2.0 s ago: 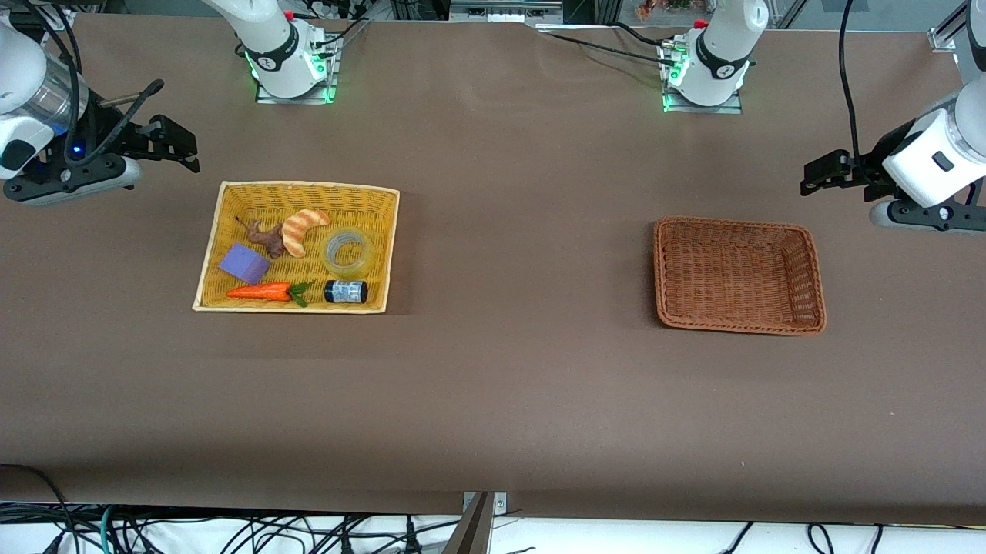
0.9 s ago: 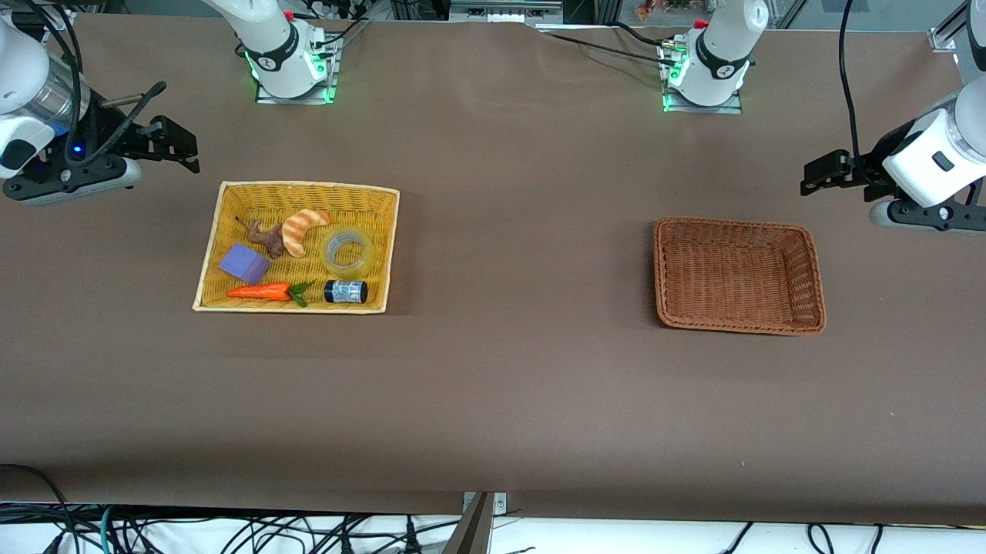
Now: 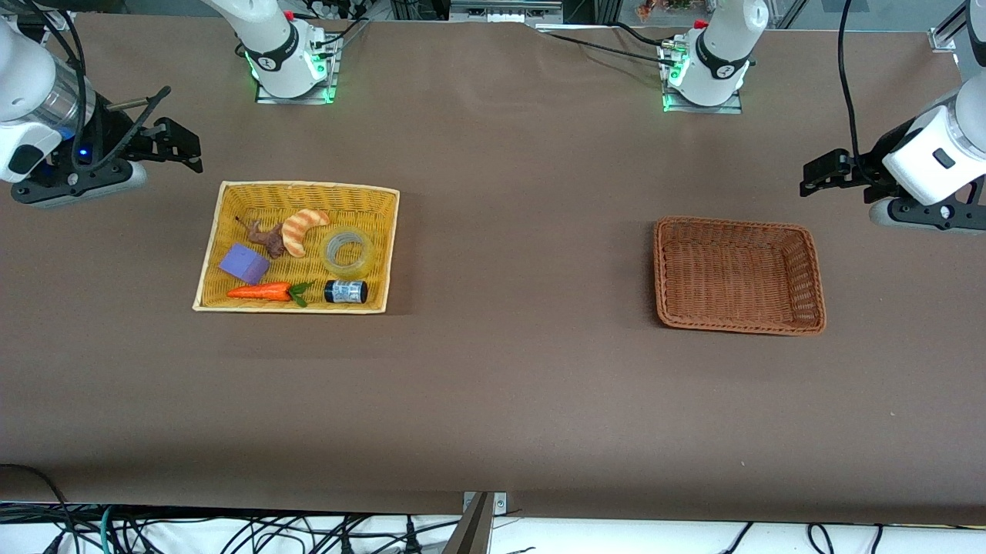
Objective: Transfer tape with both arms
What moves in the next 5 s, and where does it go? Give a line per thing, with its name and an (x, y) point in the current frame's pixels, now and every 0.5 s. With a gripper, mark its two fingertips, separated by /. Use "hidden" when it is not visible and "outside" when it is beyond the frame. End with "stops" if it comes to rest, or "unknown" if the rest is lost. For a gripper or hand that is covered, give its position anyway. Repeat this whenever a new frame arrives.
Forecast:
yellow tape roll: (347, 251) (347, 251) (347, 251) (347, 251) (348, 253) (349, 255) (351, 258) (415, 238) (501, 224) (543, 235) (544, 243)
robot's left gripper: (804, 190)/(862, 196) (802, 190)/(860, 197) (797, 198)/(854, 204) (796, 199)/(853, 206) (797, 199)/(854, 206) (797, 199)/(854, 206) (795, 200)/(852, 207) (791, 205)/(847, 212) (788, 213)/(842, 219) (782, 221)/(834, 226) (751, 266)/(798, 271)
robot's right gripper: (137, 182)/(197, 167) (140, 182)/(200, 167) (194, 211)/(246, 200) (273, 238)/(317, 231) (298, 259)/(338, 253) (318, 262)/(344, 259) (323, 264)/(332, 262) (368, 247)/(379, 246) (486, 216)/(496, 216) (523, 233)/(532, 233) (519, 240)/(540, 241)

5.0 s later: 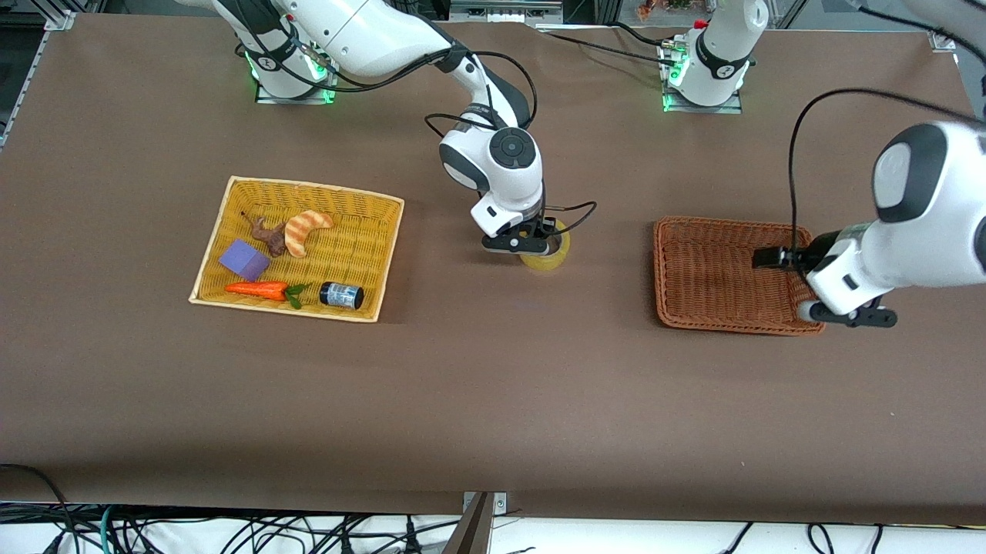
yellow tape roll: (544, 243) (544, 243) (544, 243) (544, 243) (544, 243) (543, 243) (586, 249) (646, 257) (707, 264) (724, 268) (718, 269)
robot's left gripper: (753, 263)/(801, 268) (685, 284)/(730, 290) (587, 262)/(629, 265) (558, 245)/(598, 247) (550, 236)/(588, 235) (551, 238)/(585, 236) (561, 249)/(570, 247) (604, 247)/(615, 247) (729, 269)/(740, 272) (745, 278)/(755, 282) (730, 279)/(740, 283)
robot's right gripper: (520, 239)/(539, 240) (459, 255)/(504, 259) (364, 250)/(416, 246) (246, 218)/(303, 207) (109, 185)/(170, 174) (98, 185)/(159, 174) (100, 187)/(162, 176) (95, 189)/(157, 178) (92, 190)/(154, 180) stops

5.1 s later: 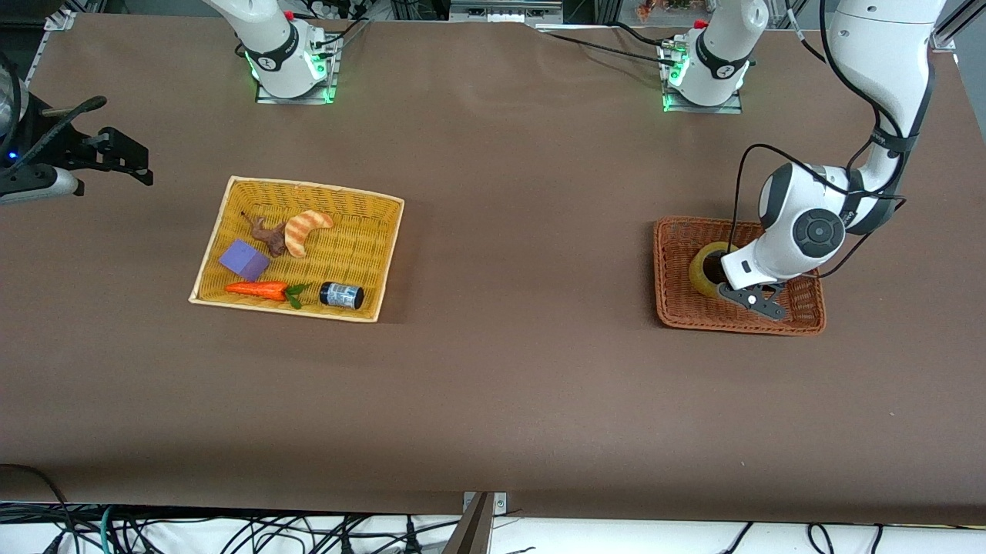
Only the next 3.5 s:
robot's left gripper: (731, 279)/(740, 283) (732, 268)/(767, 280) (791, 240)/(846, 245) (827, 201)/(890, 203) (815, 191)/(875, 194) (809, 193)/(867, 197) stops

